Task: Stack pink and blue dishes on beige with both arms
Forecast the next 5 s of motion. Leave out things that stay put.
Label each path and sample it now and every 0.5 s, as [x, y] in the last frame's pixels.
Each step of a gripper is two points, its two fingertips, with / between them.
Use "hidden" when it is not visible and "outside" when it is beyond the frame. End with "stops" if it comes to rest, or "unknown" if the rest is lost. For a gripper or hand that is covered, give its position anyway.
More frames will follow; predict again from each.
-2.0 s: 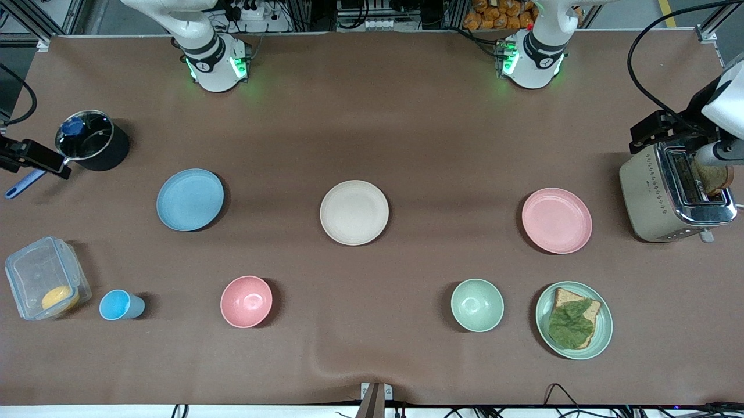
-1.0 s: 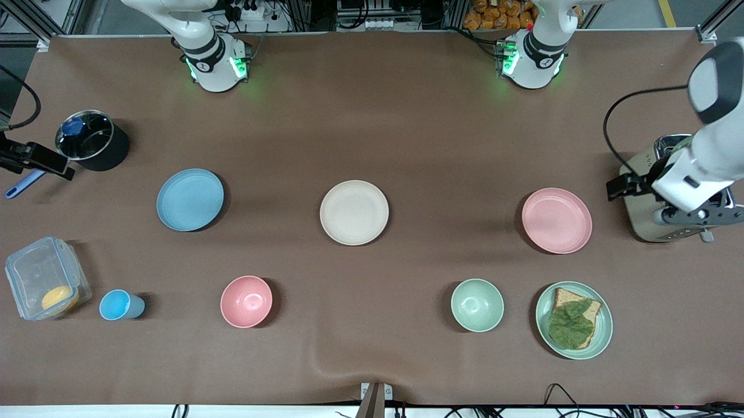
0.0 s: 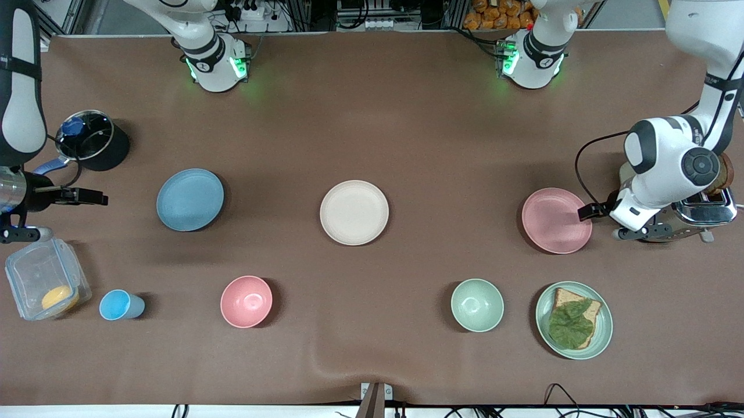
pink plate: [557, 221] [557, 221] [557, 221] [557, 226] [529, 237] [460, 223] [392, 210] [367, 208] [357, 208] stops
robot's left gripper: [582, 219]/[613, 216] [577, 220]/[604, 217] [579, 221]/[595, 219] [588, 222]/[590, 222] [562, 230]/[564, 230] [492, 221]/[494, 220] [420, 201]/[422, 201] [397, 200]/[399, 200] [387, 201]/[388, 201] stops
robot's right gripper: [69, 201]/[105, 201] [87, 208]/[121, 204] [106, 212]/[137, 205] [126, 215]/[153, 207] [139, 216]/[165, 208] [153, 214]/[169, 209] [161, 209]/[163, 209] stops

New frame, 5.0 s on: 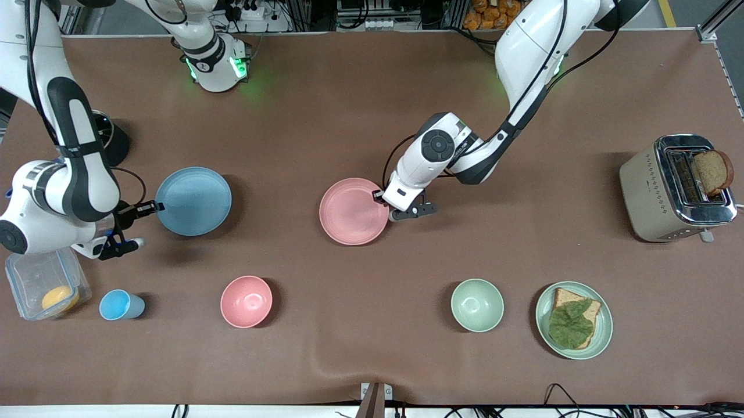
blue plate: [193, 201] [205, 204] [234, 208] [287, 202] [314, 206] [342, 209] [353, 212] stops
robot's left gripper: [384, 204]/[386, 204] [374, 213]/[391, 210] [426, 234]/[459, 225] [520, 237]/[560, 230] [550, 213]/[597, 207] [602, 197]/[653, 197] [619, 178]/[673, 180] [629, 171]/[684, 174] [632, 157]/[688, 162] [634, 154]/[687, 158] [630, 149]/[682, 150]
robot's right gripper: [161, 207]/[162, 206] [171, 208]/[172, 208] [199, 209]/[200, 209] [254, 200]/[255, 200] [302, 202]/[303, 202] [319, 203]/[321, 203] [321, 208]/[323, 208] [311, 208]/[331, 208] [282, 214]/[308, 216] [215, 217]/[244, 218] [147, 216]/[183, 219]

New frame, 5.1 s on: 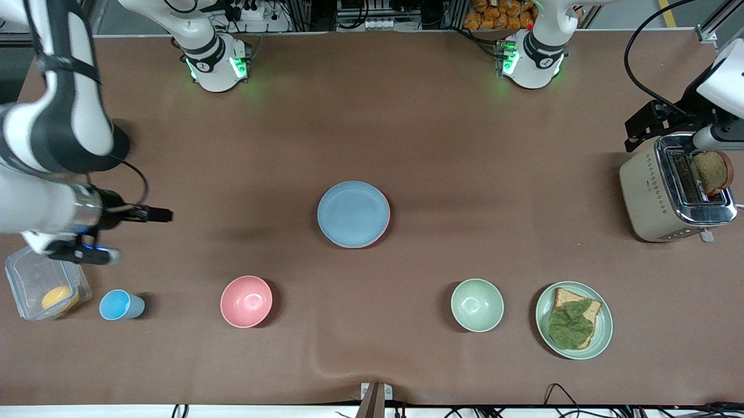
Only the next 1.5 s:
robot's right gripper: [133, 212]/[169, 215] [57, 169]/[100, 175] [35, 147]/[80, 155] [28, 155]/[74, 163]

